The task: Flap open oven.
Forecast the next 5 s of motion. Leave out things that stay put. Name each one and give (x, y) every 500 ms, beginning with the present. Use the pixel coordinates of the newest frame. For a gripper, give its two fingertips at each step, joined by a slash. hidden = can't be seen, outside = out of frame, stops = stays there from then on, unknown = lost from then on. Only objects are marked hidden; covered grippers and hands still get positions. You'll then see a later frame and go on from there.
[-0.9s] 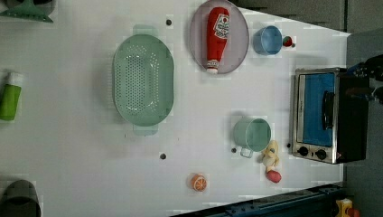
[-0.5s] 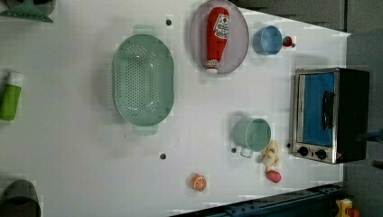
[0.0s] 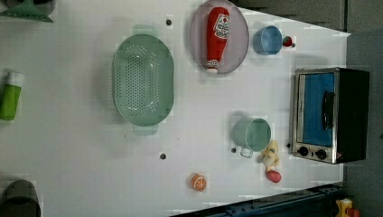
blue oven door with black handle: (317, 110) (317, 110) (317, 110) (317, 110) (317, 110) (317, 110) (317, 110) (317, 110) (312, 109) (307, 109) (295, 108)
black robot gripper: outside outside (353, 135)/(353, 139) (355, 123)/(355, 126) (345, 115)/(345, 118) (335, 113)/(335, 116) (329, 111)/(329, 114) (327, 111)/(327, 114) (318, 110)/(318, 113) (309, 109)/(309, 112) (287, 108)/(287, 111)

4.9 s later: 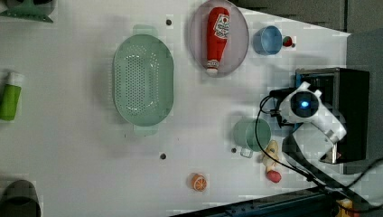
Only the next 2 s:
blue oven door with black handle: (297, 108) (290, 108) (284, 108) stops
black robot gripper: (290, 108)/(290, 111) (279, 108)/(279, 111) (271, 107)/(271, 110) (287, 99)/(287, 102) (295, 95)/(296, 98)

